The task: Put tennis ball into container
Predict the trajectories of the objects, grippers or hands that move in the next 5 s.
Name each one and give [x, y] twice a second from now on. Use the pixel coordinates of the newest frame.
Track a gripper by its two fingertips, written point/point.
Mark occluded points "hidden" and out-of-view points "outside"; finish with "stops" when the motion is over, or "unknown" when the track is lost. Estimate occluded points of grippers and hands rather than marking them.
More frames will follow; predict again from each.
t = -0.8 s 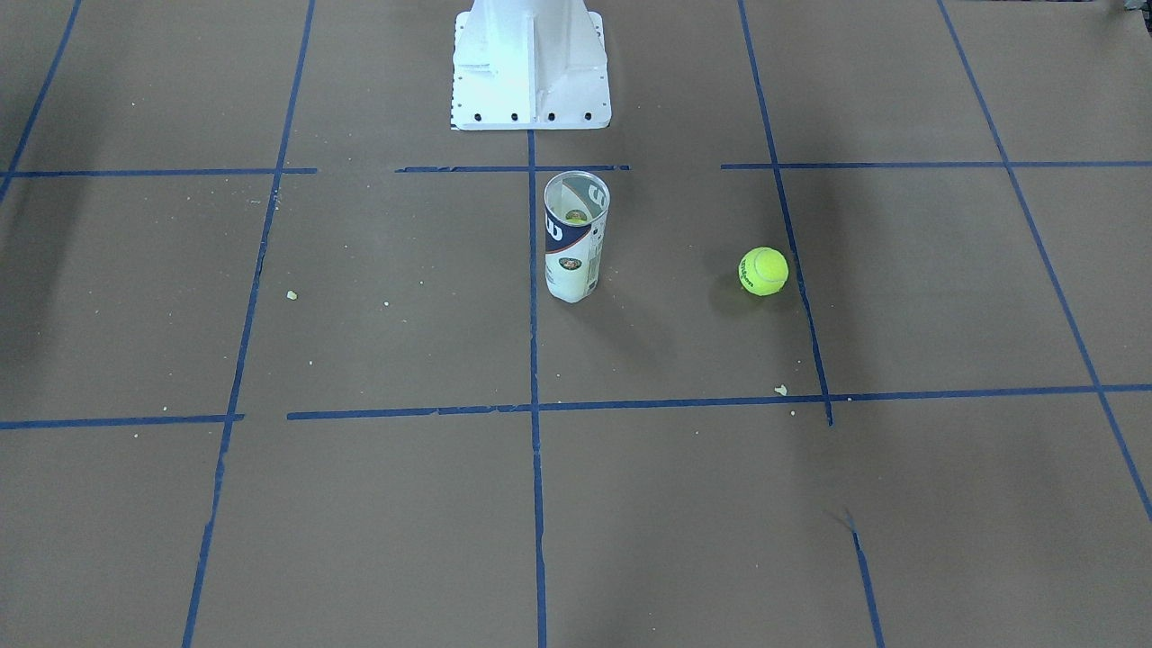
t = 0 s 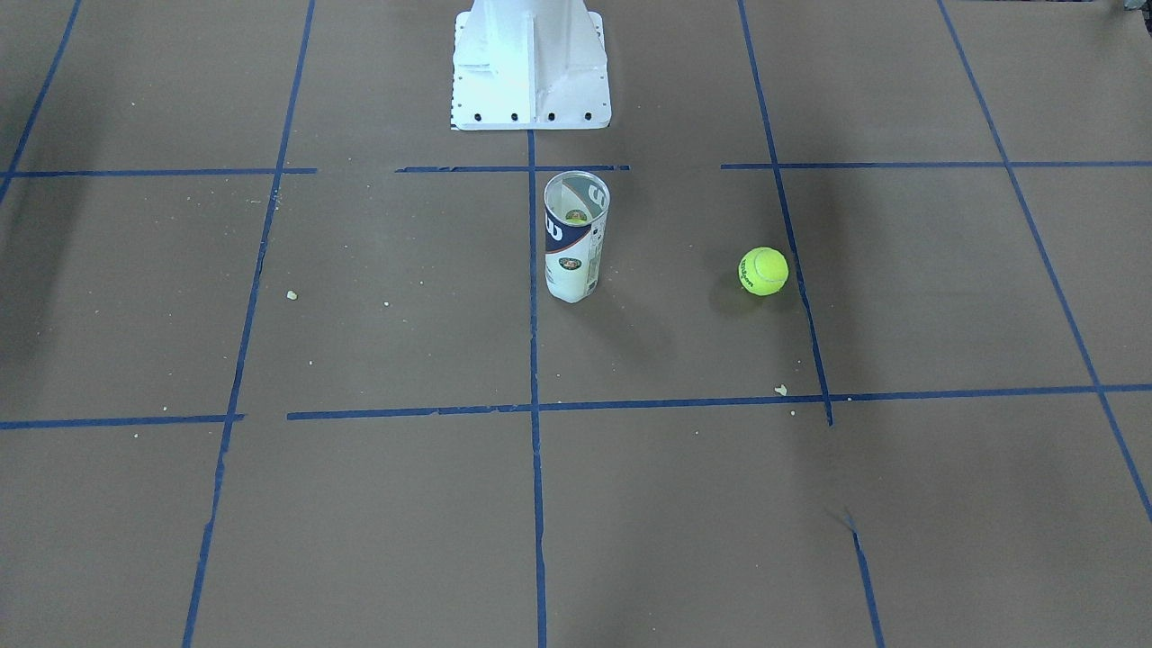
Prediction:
yellow tennis ball: [763, 272] [763, 272] [763, 272] [763, 272] [763, 272] [763, 272] [763, 272] [763, 271] [751, 257] [740, 242] [706, 214]
robot's left gripper: outside outside [1149, 296]/[1077, 290] [972, 273]/[909, 273] [852, 263]/[794, 268] [804, 271]/[749, 279] [793, 275]/[738, 283] [787, 273]/[734, 280] [777, 269]/[739, 274] [772, 248]/[730, 255] [721, 217]/[675, 224]

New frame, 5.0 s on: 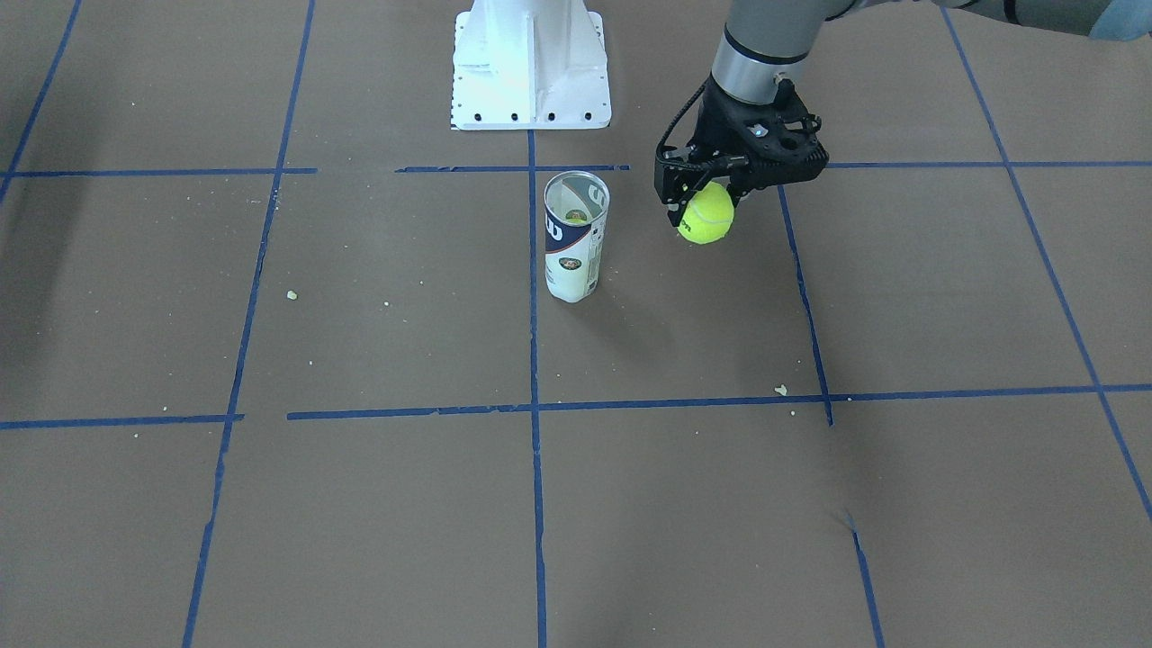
yellow tennis ball: [706, 214] [651, 200] [599, 188] [585, 202] [576, 211] stops
robot's left gripper: [721, 217]/[675, 224] [670, 189]/[623, 198] [618, 190]/[571, 200] [612, 183]/[555, 194] [630, 177]/[558, 188] [772, 216]/[693, 218] [1075, 270]/[985, 258] outside outside outside outside

